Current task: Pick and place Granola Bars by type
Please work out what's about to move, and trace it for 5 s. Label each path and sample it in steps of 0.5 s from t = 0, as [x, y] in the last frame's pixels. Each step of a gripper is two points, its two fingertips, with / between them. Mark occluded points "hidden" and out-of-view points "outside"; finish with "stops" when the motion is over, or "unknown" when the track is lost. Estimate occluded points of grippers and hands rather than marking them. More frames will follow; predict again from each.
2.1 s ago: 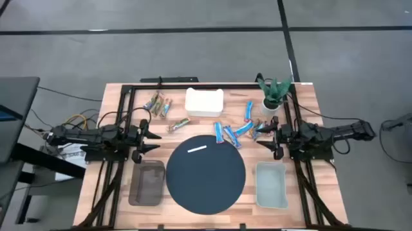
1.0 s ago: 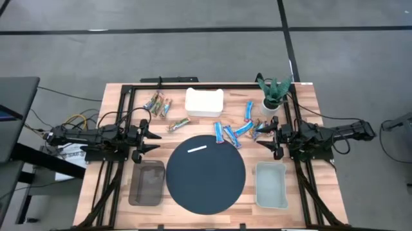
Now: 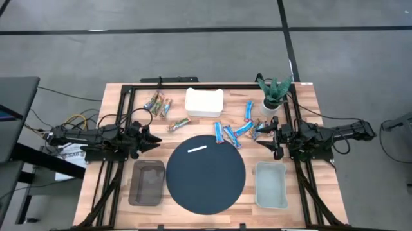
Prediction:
robot's left gripper: [162, 141]/[161, 145] [160, 127]/[159, 127] [152, 110]/[153, 112] [158, 102]/[162, 105] [160, 101]/[164, 104] [160, 101]/[164, 103] [165, 112]/[170, 115] [168, 127]/[172, 132] [172, 126]/[175, 131] [172, 124]/[175, 129] [173, 128]/[175, 132]
robot's right gripper: [256, 142]/[255, 132] [256, 142]/[255, 132] [258, 137]/[257, 129] [275, 117]/[270, 111] [281, 105]/[276, 102] [285, 105]/[280, 101] [249, 109]/[254, 101] [244, 124]/[250, 116] [237, 127]/[242, 118] [234, 126]/[237, 117] [232, 125]/[235, 116]

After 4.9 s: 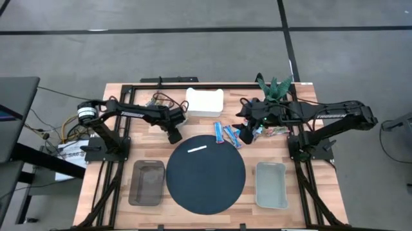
green granola bar: [178, 124] [181, 123] [183, 119] [197, 94] [200, 89] [205, 109] stops
robot's left gripper: [173, 127]/[175, 132] [175, 128]/[176, 129] [179, 124]/[179, 124] [195, 99]/[195, 99] [196, 96]/[198, 97] [174, 101]/[178, 105] [162, 109]/[167, 111] [162, 111]/[166, 113] [164, 112]/[164, 112] [164, 109]/[164, 109] [175, 96]/[175, 96]

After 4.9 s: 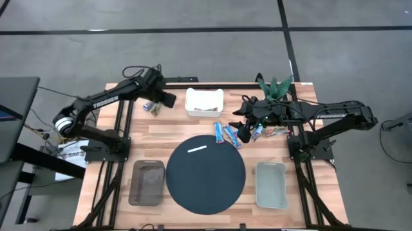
blue and orange granola bar: hidden hidden [176, 118] [175, 118] [175, 118] [174, 118] [183, 96] [194, 88] [199, 103] stops
robot's left gripper: [170, 99]/[170, 99] [175, 98]/[175, 98] [171, 107]/[175, 109] [169, 117]/[176, 121] [171, 121]/[177, 125] [172, 124]/[173, 124] [181, 103]/[182, 103] [193, 95]/[194, 96] [190, 92]/[194, 95] [154, 104]/[159, 107] [151, 112]/[156, 114]

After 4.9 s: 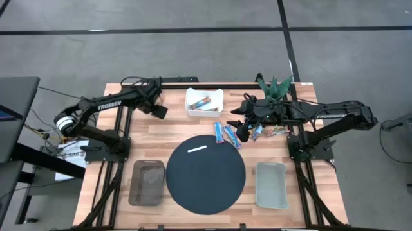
granola bar with light blue side: [158, 105] [158, 105] [158, 104] [172, 93] [186, 81] [197, 89] [196, 103] [189, 132] stops
robot's left gripper: [151, 110]/[156, 112] [153, 113]/[158, 114] [158, 110]/[159, 111] [167, 103]/[167, 103] [188, 86]/[188, 86] [198, 97]/[198, 97] [197, 94]/[199, 96] [196, 94]/[200, 97] [189, 105]/[191, 109] [182, 124]/[182, 130] [184, 128]/[183, 134]
robot's right gripper: [227, 122]/[231, 113] [227, 122]/[231, 113] [227, 122]/[231, 113] [227, 121]/[231, 112] [227, 120]/[231, 111] [227, 120]/[231, 111] [227, 120]/[231, 111] [227, 120]/[231, 111] [230, 123]/[233, 114] [237, 130]/[240, 120] [236, 130]/[240, 120]

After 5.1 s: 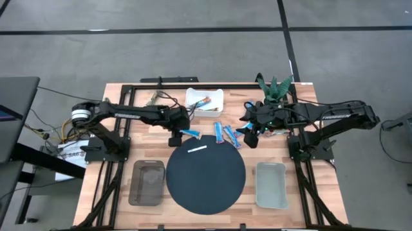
granola bar with light blue side: [189, 132] [191, 130] [191, 126] [197, 115] [203, 104] [207, 100] [207, 105] stops
robot's left gripper: [185, 129]/[185, 134] [188, 129]/[188, 134] [189, 127]/[189, 128] [200, 97]/[201, 98] [202, 97]/[202, 98] [200, 94]/[203, 101] [202, 86]/[204, 93] [193, 105]/[196, 111] [199, 107]/[202, 112] [197, 107]/[200, 114] [197, 109]/[199, 115]
robot's right gripper: [236, 130]/[240, 120] [236, 129]/[240, 120] [236, 129]/[240, 120] [236, 129]/[239, 120] [235, 129]/[239, 120] [236, 128]/[240, 119] [243, 131]/[247, 122] [249, 133]/[255, 126] [255, 125]/[264, 123] [248, 130]/[257, 129] [249, 128]/[254, 128]

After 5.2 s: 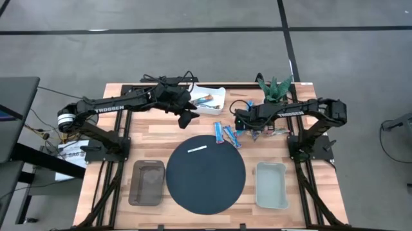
brown and teal granola bar: [254, 128] [254, 128] [243, 111] [231, 94] [222, 81] [209, 85] [207, 93] [209, 99] stops
robot's right gripper: [250, 127]/[254, 127] [252, 133]/[255, 133] [250, 132]/[251, 132] [232, 104]/[232, 104] [222, 88]/[222, 88] [208, 88]/[209, 88] [207, 92]/[212, 88] [228, 108]/[234, 102] [255, 121]/[263, 117] [264, 132]/[273, 132] [257, 137]/[265, 136]

